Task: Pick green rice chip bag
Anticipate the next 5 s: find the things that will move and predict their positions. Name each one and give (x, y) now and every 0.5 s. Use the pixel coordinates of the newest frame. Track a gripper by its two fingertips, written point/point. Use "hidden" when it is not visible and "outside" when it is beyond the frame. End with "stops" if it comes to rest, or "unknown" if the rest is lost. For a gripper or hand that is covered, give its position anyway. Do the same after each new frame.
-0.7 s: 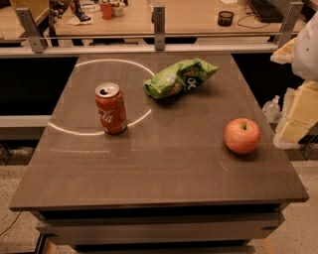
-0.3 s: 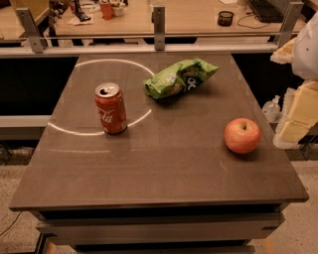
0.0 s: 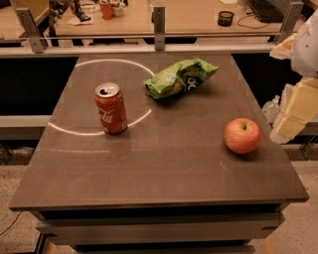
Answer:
robot gripper: (276, 139)/(271, 54) (268, 123)/(275, 43) (258, 109)/(268, 38) (247, 94)/(255, 35) (232, 86)/(246, 32) (218, 83)/(238, 31) (211, 85)/(234, 34) (205, 88)/(227, 39) (199, 90)/(221, 44) (193, 91)/(214, 49) (189, 89)/(205, 53)

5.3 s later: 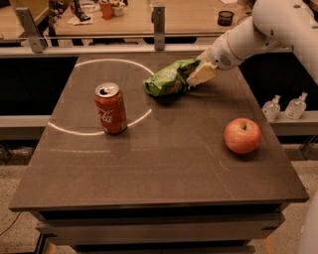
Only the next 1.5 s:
green rice chip bag: (177, 77) (178, 75) (178, 63) (178, 53)
robot gripper: (189, 82)/(198, 59) (190, 77)/(196, 62) (192, 66)/(196, 55) (193, 58)/(197, 48)

